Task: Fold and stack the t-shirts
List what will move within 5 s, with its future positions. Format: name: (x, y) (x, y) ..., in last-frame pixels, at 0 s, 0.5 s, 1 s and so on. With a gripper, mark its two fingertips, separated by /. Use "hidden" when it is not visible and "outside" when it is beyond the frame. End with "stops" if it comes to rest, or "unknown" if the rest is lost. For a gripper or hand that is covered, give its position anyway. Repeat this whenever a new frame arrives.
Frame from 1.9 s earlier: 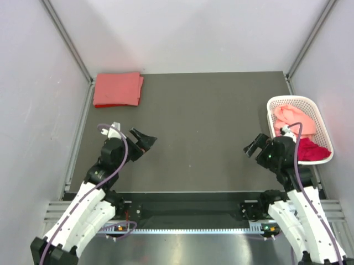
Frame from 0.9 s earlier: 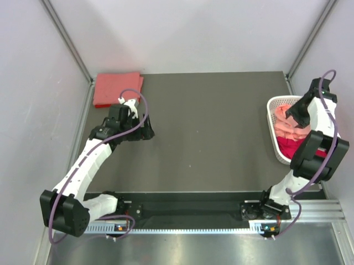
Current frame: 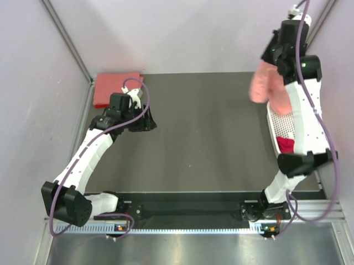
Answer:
salmon pink t-shirt: (273, 87) (183, 127) (180, 135) (178, 143) (181, 131) (195, 92) (208, 119) (210, 125) (210, 125) (210, 125) (200, 120)
robot's left gripper: (145, 127)/(156, 126) (136, 121)/(152, 118) (158, 145)/(170, 142) (156, 147)/(167, 144) (151, 141)/(163, 140) (149, 138)/(160, 135) (129, 143)/(140, 137) (167, 154)/(183, 153) (184, 157)/(196, 161) (189, 154)/(190, 154) (190, 136)/(190, 136)
robot's right gripper: (267, 52)/(267, 52) (204, 120)/(217, 120) (208, 133)/(217, 133) (186, 102)/(195, 102) (191, 98)/(191, 98) (215, 19)/(215, 19) (171, 149)/(182, 143) (222, 133)/(234, 134) (231, 142)/(242, 145) (229, 133)/(240, 136) (230, 116)/(240, 120)

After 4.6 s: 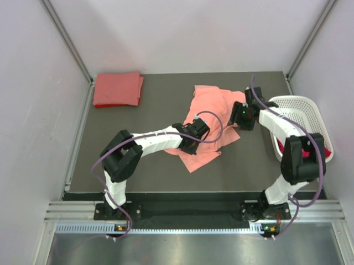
salmon pink t-shirt: (210, 125) (197, 119) (187, 113) (188, 113) (188, 113) (188, 113) (185, 113) (181, 113) (180, 114) (180, 114) (180, 111)
robot's left gripper: (190, 152)/(190, 152) (188, 123)/(188, 123) (115, 101)/(132, 93) (159, 141)/(166, 141) (168, 152)/(175, 153) (164, 154)/(171, 155) (165, 152)/(165, 152) (127, 135)/(127, 135) (134, 146)/(134, 146) (135, 146)/(135, 146) (132, 131)/(132, 131)
robot's right gripper: (229, 125)/(240, 129) (230, 116)/(240, 120) (230, 101)/(239, 106) (240, 100)/(246, 103) (243, 99)/(250, 101) (245, 100)/(252, 103) (245, 101)/(251, 103) (242, 108)/(251, 111) (237, 119)/(245, 122) (234, 117)/(240, 121) (233, 109)/(233, 109)

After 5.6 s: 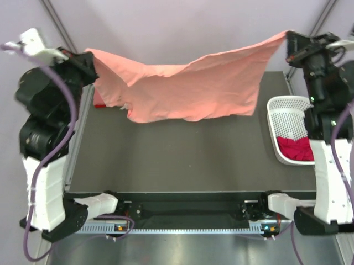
salmon pink t-shirt: (187, 86) (189, 97) (181, 94) (176, 76) (181, 75) (175, 45) (168, 66) (171, 101) (175, 110) (176, 117) (177, 128)
robot's left gripper: (89, 52)/(89, 52) (60, 15)/(60, 15) (88, 8)/(88, 8) (52, 13)/(52, 13) outside outside (91, 39)/(91, 39) (106, 104)/(106, 104) (109, 109)/(109, 109) (117, 122)/(117, 122) (126, 145)/(126, 145)
robot's right gripper: (289, 31)/(289, 31) (322, 11)/(322, 11) (295, 22)/(295, 22) (304, 22)/(304, 22) (271, 9)/(272, 9) outside (263, 52)/(263, 52) (255, 94)/(255, 94) (255, 95)/(255, 95) (244, 115)/(245, 115) (232, 155)/(232, 155)

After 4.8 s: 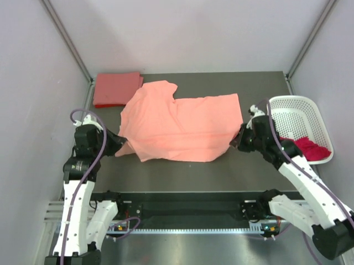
salmon pink t-shirt: (176, 125) (179, 134) (180, 146) (180, 152) (180, 153) (180, 154) (181, 155) (181, 157) stops
robot's left gripper: (125, 139)/(125, 139) (126, 157)/(126, 157) (111, 162)/(111, 162) (112, 158)/(126, 148) (128, 123)/(141, 117) (134, 113)/(142, 112) (144, 132)/(144, 132) (132, 129)/(139, 127) (137, 124)/(144, 121) (163, 124)/(164, 124) (154, 123)/(163, 124)
robot's right gripper: (232, 142)/(232, 142) (239, 166)/(239, 166) (246, 179)/(247, 179) (234, 165)/(248, 168) (218, 129)/(232, 130) (225, 122)/(239, 125) (226, 122)/(239, 125) (225, 120)/(237, 124) (224, 118)/(237, 122) (224, 119)/(236, 123) (224, 125)/(236, 128)

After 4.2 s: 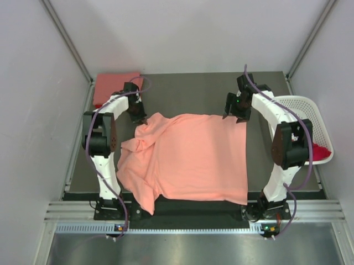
robot's left gripper: (147, 124)/(147, 124) (164, 131)/(173, 133) (163, 127)/(170, 129) (171, 137)/(175, 139) (167, 139)/(171, 141) (168, 139)/(168, 139) (164, 119)/(164, 119) (162, 116)/(162, 116) (161, 116)/(161, 116) (153, 113)/(153, 113) (130, 97)/(130, 97)
robot's right gripper: (224, 118)/(237, 122) (224, 121)/(236, 124) (224, 125)/(236, 128) (225, 126)/(237, 129) (226, 126)/(238, 129) (226, 125)/(239, 129) (239, 113)/(247, 119) (243, 112)/(249, 117) (242, 117)/(245, 121) (244, 119)/(244, 119) (246, 113)/(246, 113)

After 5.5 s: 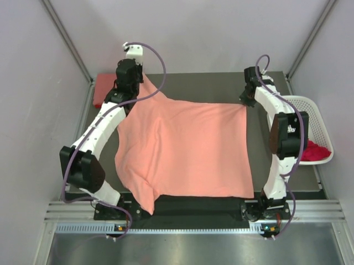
salmon pink t-shirt: (179, 146) (180, 130) (170, 105) (161, 100) (164, 129) (179, 153) (182, 159) stops
robot's left gripper: (133, 68)/(133, 68) (131, 52)/(131, 52) (109, 34)/(109, 34) (38, 50)/(38, 50) (43, 36)/(43, 36) (127, 67)/(127, 67) (135, 104)/(135, 104) (139, 106)/(139, 106) stops
robot's right gripper: (245, 105)/(245, 105) (249, 91)/(249, 91) (267, 72)/(268, 72) (301, 85)/(301, 85) (293, 90)/(293, 90) (258, 104)/(259, 104) (228, 152)/(232, 153) (222, 149)/(230, 152) (219, 159)/(225, 159) (221, 164)/(226, 164) (226, 161)/(226, 161)

